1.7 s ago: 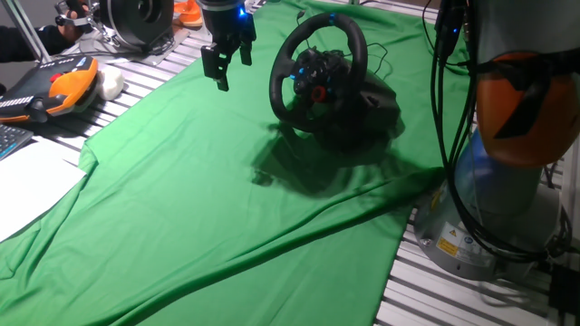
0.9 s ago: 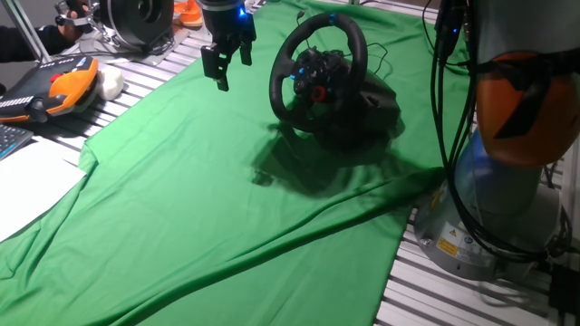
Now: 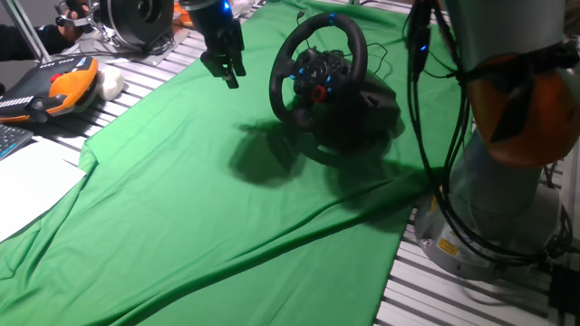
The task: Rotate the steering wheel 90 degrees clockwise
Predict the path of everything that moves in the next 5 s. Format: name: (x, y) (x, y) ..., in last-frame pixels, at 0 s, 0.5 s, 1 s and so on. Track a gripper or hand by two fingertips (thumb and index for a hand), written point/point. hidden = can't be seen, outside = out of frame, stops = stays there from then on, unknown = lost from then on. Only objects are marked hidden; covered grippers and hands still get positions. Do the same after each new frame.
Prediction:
black robot gripper: (234, 86)/(241, 74) (237, 83)/(238, 73) (238, 81)/(237, 72) (238, 81)/(237, 72) (238, 81)/(237, 72) (238, 81)/(237, 72) (237, 81)/(237, 72) (237, 81)/(237, 72) (239, 78)/(239, 68) (245, 66)/(244, 55) (253, 54)/(252, 43)
human hand: (73, 15)/(85, 10) (74, 15)/(86, 9) (74, 15)/(86, 9) (74, 15)/(86, 9) (67, 12)/(77, 9) (49, 5)/(55, 7) (37, 2)/(43, 2) (37, 1)/(43, 2) (37, 1)/(43, 2) outside outside

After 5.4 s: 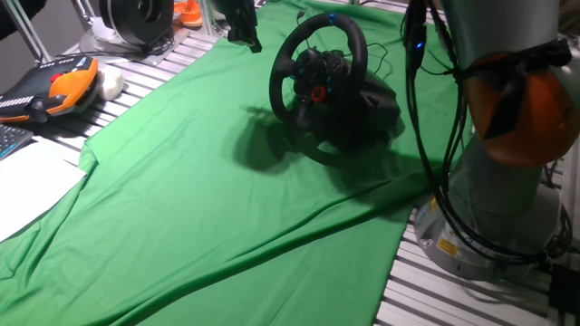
black robot gripper: (256, 51)/(255, 40) (256, 50)/(255, 40) (256, 49)/(254, 39) (261, 48)/(260, 38) (265, 47)/(266, 37) (266, 47)/(268, 35) (266, 49)/(268, 34) (266, 47)/(268, 34) (266, 45)/(267, 34) stops

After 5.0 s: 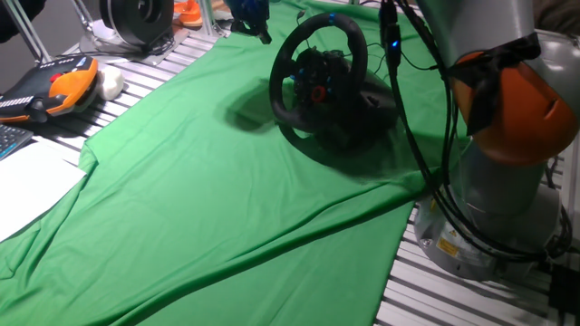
black robot gripper: (267, 42)/(266, 32) (270, 41)/(271, 30) (278, 41)/(285, 26) (286, 39)/(296, 23) (289, 39)/(297, 23) (291, 39)/(297, 25) (294, 39)/(298, 28) (297, 38)/(300, 31) (298, 38)/(300, 31) (300, 36)/(303, 30) (302, 35)/(304, 30)

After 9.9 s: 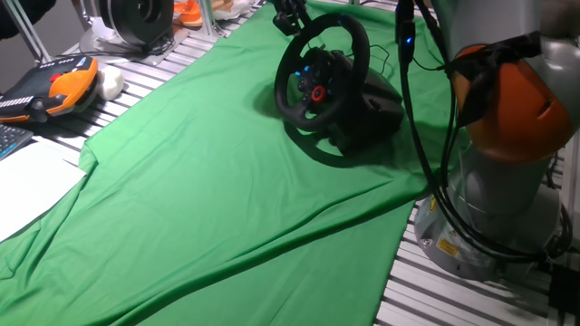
black robot gripper: (300, 37)/(308, 25) (296, 38)/(304, 26) (289, 40)/(293, 29) (297, 33)/(299, 29) (306, 30)/(307, 26) (310, 28)/(312, 24) (315, 26)/(317, 22) (319, 24)/(321, 21) stops

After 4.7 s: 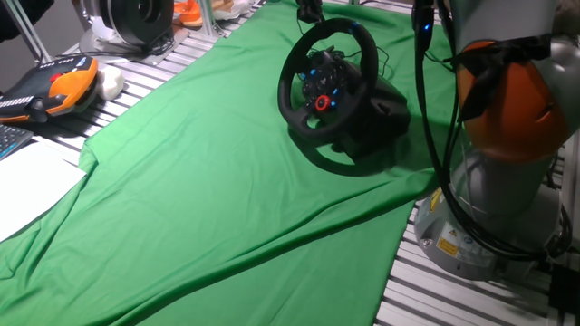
black robot gripper: (320, 24)/(322, 21) (320, 24)/(322, 21) (321, 24)/(322, 21) (323, 23)/(325, 20) (331, 22)/(333, 20) (340, 24)/(342, 21) (339, 21)/(341, 18) (333, 19)/(335, 17) stops

